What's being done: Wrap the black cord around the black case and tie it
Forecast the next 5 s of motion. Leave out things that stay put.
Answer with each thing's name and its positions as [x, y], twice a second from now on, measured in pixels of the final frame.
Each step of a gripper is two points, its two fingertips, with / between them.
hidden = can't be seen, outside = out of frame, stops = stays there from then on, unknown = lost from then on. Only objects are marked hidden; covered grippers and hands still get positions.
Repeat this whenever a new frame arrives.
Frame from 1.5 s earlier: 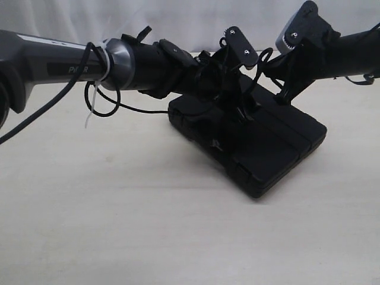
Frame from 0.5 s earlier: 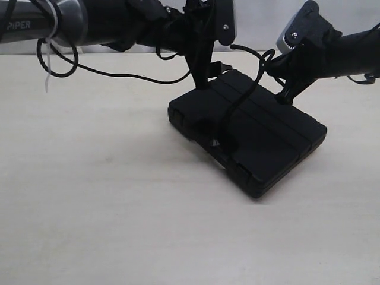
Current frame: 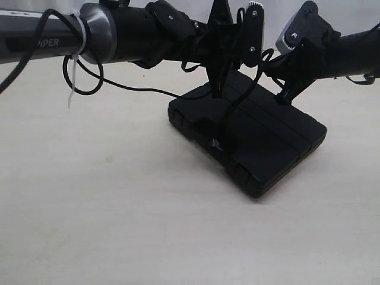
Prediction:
black plastic case: [247, 130] [247, 130] [247, 130] [244, 131] [240, 132] [238, 131] [238, 131] [238, 131] [238, 131] [239, 131] [242, 132]
black cord: [248, 91] [250, 94] [251, 97] [254, 99] [257, 100] [254, 95] [256, 94] [256, 93] [256, 94] [256, 97] [264, 100]
robot's left gripper: [251, 43]/[250, 58] [250, 47]/[250, 49] [249, 47]/[250, 48] [257, 37]/[257, 39] [262, 14]/[262, 15] outside outside outside outside outside/[283, 10] [258, 6]/[270, 48]
robot's right gripper: [265, 72]/[266, 70] [261, 78]/[272, 63] [261, 57]/[279, 34] [265, 78]/[279, 61] [283, 91]/[300, 76] [259, 80]/[276, 71] [253, 91]/[269, 86] [256, 96]/[272, 92] [255, 87]/[271, 81] [259, 70]/[267, 67] [295, 64]/[297, 64]

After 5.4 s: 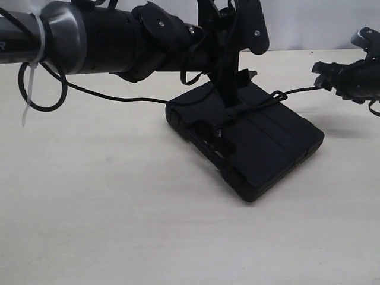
robot's left gripper: [245, 32]/[256, 72] [247, 13]/[260, 46] outside outside outside outside outside outside outside outside outside
robot's right gripper: [315, 82]/[337, 92] [363, 79]/[368, 83] outside outside outside outside outside outside outside outside outside

